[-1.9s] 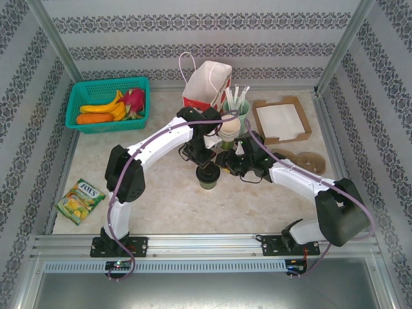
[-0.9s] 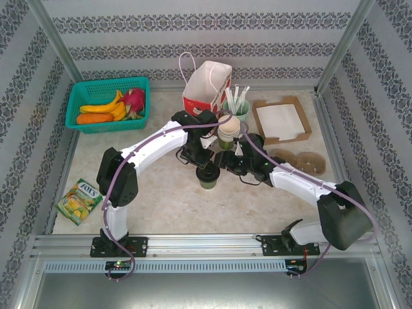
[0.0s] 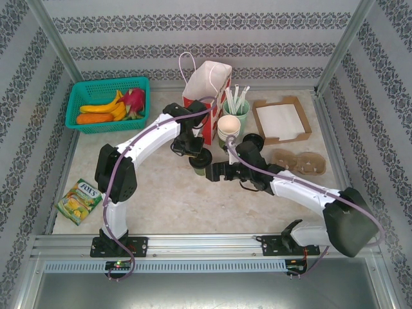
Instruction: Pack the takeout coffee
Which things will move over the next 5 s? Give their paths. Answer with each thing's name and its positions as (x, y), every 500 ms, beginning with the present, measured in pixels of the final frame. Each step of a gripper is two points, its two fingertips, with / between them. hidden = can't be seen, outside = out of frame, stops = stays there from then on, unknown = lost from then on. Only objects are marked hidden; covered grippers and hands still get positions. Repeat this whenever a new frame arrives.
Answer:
robot's right gripper: (206, 171)/(222, 168) (200, 167)/(216, 162) (200, 167)/(213, 162) (207, 166)/(221, 162) (206, 167)/(219, 164) (208, 165)/(221, 163) (210, 154)/(219, 157) (205, 154)/(215, 159) stops

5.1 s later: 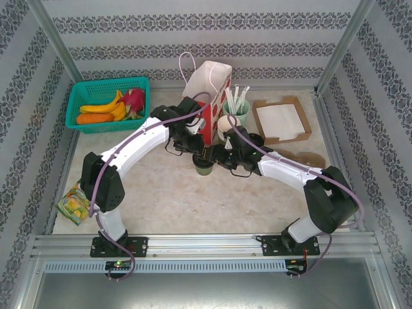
green coffee cup with black lid: (203, 162) (203, 162) (203, 162) (203, 162) (203, 162) (203, 162) (224, 167) (255, 161) (267, 148) (262, 136) (257, 123)
cardboard tray of white napkins: (281, 120) (281, 120) (281, 120) (281, 120) (281, 120) (281, 120) (281, 120) (281, 120) (281, 119) (281, 115) (280, 111)
black plastic lid: (253, 143) (253, 143) (253, 143) (253, 143) (253, 143) (253, 143) (253, 143) (253, 143) (251, 143) (247, 142) (243, 142)
robot's left gripper: (196, 152)/(200, 152) (164, 150)/(182, 147) (163, 158)/(185, 153) (167, 160)/(188, 154) (167, 161)/(188, 154) (167, 161)/(188, 154) (168, 158)/(188, 151) (168, 152)/(188, 146) (167, 151)/(187, 144) stops
robot's right gripper: (207, 156)/(216, 161) (205, 157)/(218, 161) (199, 154)/(218, 156) (194, 158)/(214, 156) (195, 159)/(213, 156) (195, 159)/(211, 156) (213, 166)/(230, 163) (252, 155)/(269, 160) (266, 137)/(282, 144) (258, 124)/(273, 130) (253, 115)/(268, 121)

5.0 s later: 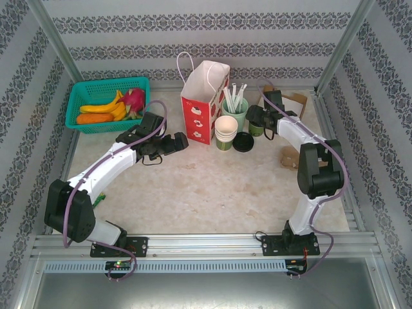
red and white paper bag: (205, 102) (204, 102) (204, 102) (203, 102) (203, 102) (203, 102) (199, 104) (187, 111) (176, 118) (167, 129) (181, 152)
robot's left gripper: (164, 151)/(185, 144) (164, 151)/(184, 144) (164, 151)/(184, 144) (164, 151)/(184, 144) (169, 135)/(189, 127) (181, 120)/(200, 108) (182, 115)/(196, 101) (187, 108)/(189, 106) (160, 116)/(160, 116) (146, 133)/(147, 133) (152, 145)/(152, 145)
robot's right gripper: (253, 115)/(268, 121) (252, 114)/(269, 121) (251, 114)/(269, 122) (251, 112)/(270, 121) (261, 110)/(280, 120) (274, 133)/(294, 145) (274, 134)/(294, 147) (273, 136)/(293, 148) (278, 138)/(299, 150) (278, 149)/(299, 159) (277, 154)/(297, 162)

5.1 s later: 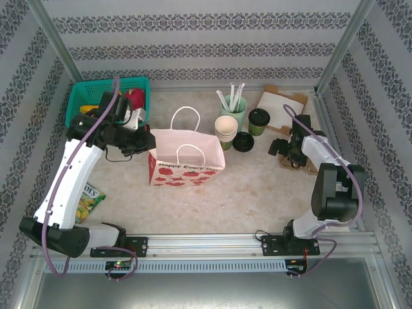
red and white paper bag: (185, 157) (194, 156) (192, 158) stops
brown pulp cup carrier: (304, 161) (292, 159) (279, 160) (265, 160) (263, 158) (264, 155) (266, 149) (269, 141) (241, 125) (199, 120) (195, 128)
robot's left gripper: (155, 146)/(155, 146) (162, 147)/(166, 146) (155, 148)/(174, 141) (147, 136)/(166, 132) (139, 135)/(161, 130) (140, 135)/(161, 131) (155, 126)/(173, 130) (172, 106)/(180, 111) (183, 110)/(183, 110) (184, 109)/(184, 109) (186, 107)/(186, 107)
robot's right gripper: (274, 153)/(293, 161) (252, 156)/(268, 162) (232, 158)/(249, 163) (258, 160)/(267, 160) (258, 162)/(263, 162) (261, 160)/(263, 160) (271, 152)/(272, 152) (270, 143)/(271, 143) (243, 124)/(243, 124) (199, 122)/(199, 122) (198, 131)/(199, 131)

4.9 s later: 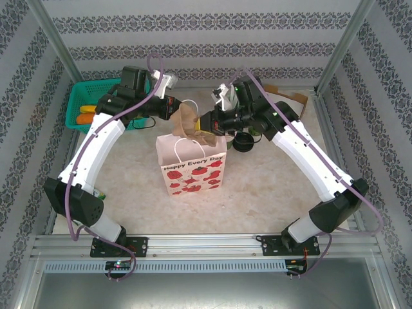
red and white paper bag: (192, 160) (194, 159) (196, 159) (200, 158) (203, 158) (203, 158) (204, 158) (206, 164) (208, 166) (210, 165) (211, 164)
brown pulp cup carrier: (194, 126) (199, 137) (201, 141) (203, 141) (204, 142) (205, 143) (206, 144) (208, 146) (210, 149) (209, 152) (208, 153)
robot's left gripper: (185, 108)/(185, 108) (186, 105)/(186, 105) (185, 104)/(187, 104) (172, 116)/(184, 129) (184, 128)/(190, 149) (190, 133)/(193, 144) (196, 146)/(196, 146) (201, 160)/(201, 160) (210, 165)/(210, 165) (206, 143)/(208, 167) (186, 100)/(201, 112)
robot's right gripper: (197, 128)/(198, 128) (199, 140)/(200, 140) (204, 146)/(205, 146) (206, 144)/(207, 144) (207, 144)/(208, 144) (207, 144)/(208, 144) (208, 144)/(208, 144) (209, 145)/(210, 145) (207, 150)/(208, 150) (209, 155)/(210, 155) (210, 155)/(210, 155)

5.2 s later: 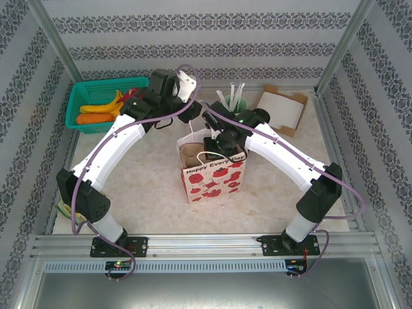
brown pulp cup carrier: (208, 153) (209, 160) (210, 162) (211, 165) (211, 167) (211, 169) (211, 170) (211, 170) hidden hidden hidden
robot's right gripper: (211, 157)/(211, 157) (213, 164)/(214, 164) (213, 164)/(214, 164) (215, 170)/(216, 169) (214, 173)/(219, 172) (215, 172)/(218, 172) (219, 179)/(219, 179) (218, 174)/(219, 174) (215, 173)/(222, 170) (203, 155)/(214, 152) (199, 138)/(220, 130)

